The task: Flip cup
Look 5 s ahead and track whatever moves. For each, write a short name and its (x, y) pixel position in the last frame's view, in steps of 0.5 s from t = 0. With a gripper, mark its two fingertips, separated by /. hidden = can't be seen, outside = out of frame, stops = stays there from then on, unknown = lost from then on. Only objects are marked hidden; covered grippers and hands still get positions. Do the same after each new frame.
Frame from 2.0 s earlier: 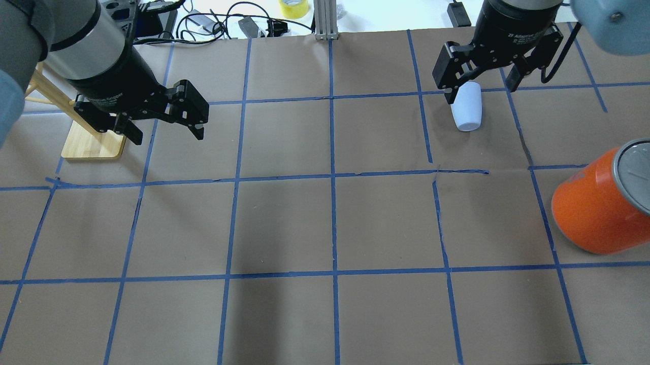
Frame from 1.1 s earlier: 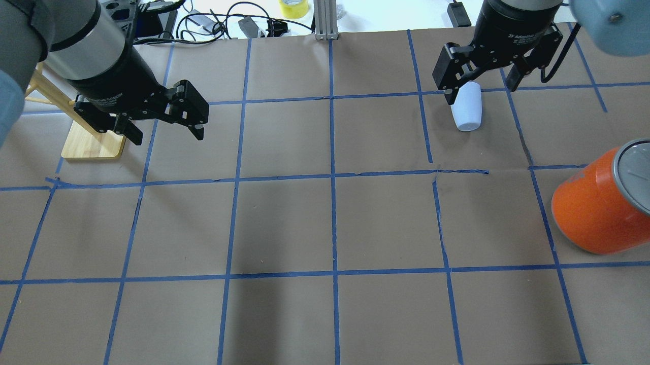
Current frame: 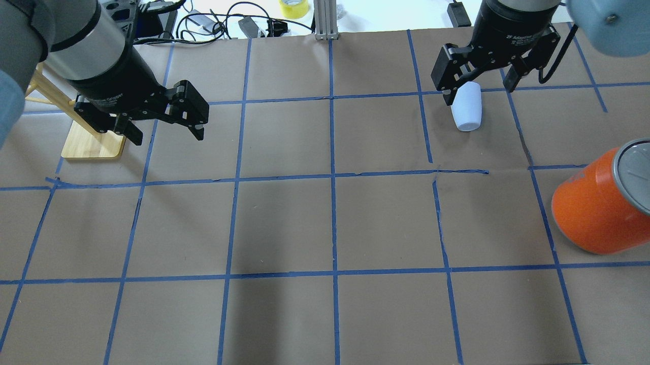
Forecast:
pale blue cup: (466, 106) (466, 106) (466, 106) (466, 106) (466, 106) (466, 106) (466, 106) (464, 105) (456, 99) (448, 92) (413, 93)
robot's right gripper: (449, 101)/(505, 89) (455, 97)/(511, 86) (477, 86)/(528, 80) (467, 82)/(511, 77) (456, 89)/(496, 85) (456, 92)/(493, 90) (455, 101)/(489, 99) (452, 106)/(486, 104) (451, 106)/(483, 105) (448, 95)/(476, 93) (395, 91)/(422, 82)

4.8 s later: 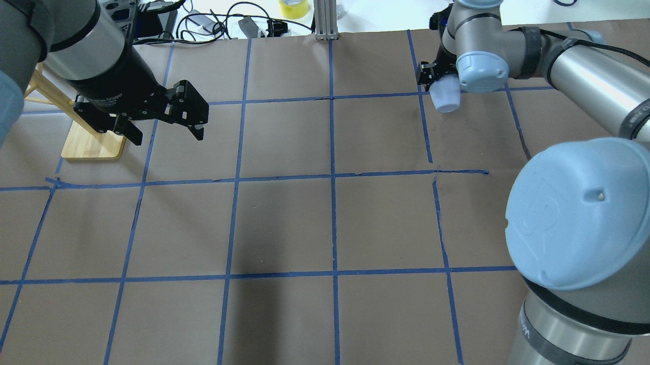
pale blue cup: (444, 89) (393, 95) hidden hidden hidden hidden hidden hidden hidden (273, 161) (273, 158)
robot's right gripper: (425, 88)/(454, 83) (366, 102)/(391, 88) (311, 130)/(331, 110) (292, 160)/(302, 134) (284, 178)/(286, 151) (278, 180)/(278, 152) (275, 182)/(274, 155) (275, 183)/(273, 155) (273, 180)/(272, 152) (274, 178)/(273, 145) (299, 154)/(301, 121)

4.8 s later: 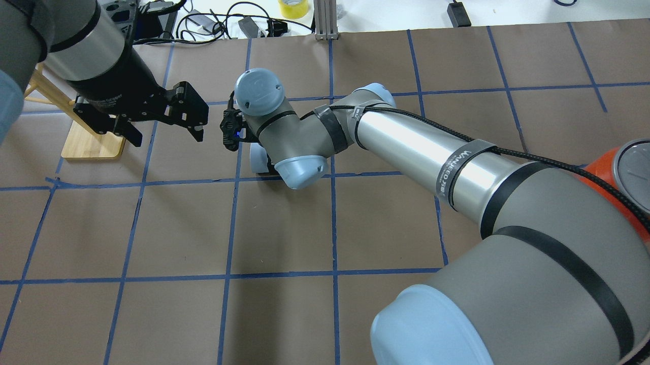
pale blue cup: (273, 158) (273, 158) (273, 163) (273, 164) (273, 164) (273, 164) (256, 150) (237, 133) (210, 117) (176, 117) (180, 119)
robot's left gripper: (143, 142)/(199, 136) (145, 142)/(199, 136) (162, 140)/(205, 128) (199, 143)/(231, 128) (233, 148)/(258, 133) (255, 163)/(275, 147) (271, 156)/(278, 149) (271, 127)/(272, 126) (217, 108)/(218, 107) (186, 112)/(188, 112) (189, 113)/(192, 113)
robot's right gripper: (280, 168)/(280, 134) (323, 140)/(327, 107) (403, 101)/(415, 69) (474, 76)/(510, 55) (473, 78)/(525, 76) (464, 81)/(519, 82) (457, 89)/(514, 89) (456, 93)/(513, 92) stops

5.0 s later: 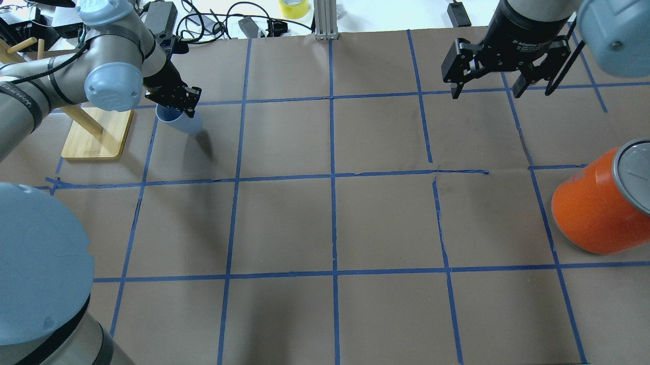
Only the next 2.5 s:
robot's left gripper: (189, 113)/(192, 113) (177, 100)/(204, 102) (155, 103)/(196, 107) (129, 126)/(177, 129) (134, 112)/(187, 113) (158, 103)/(212, 103)

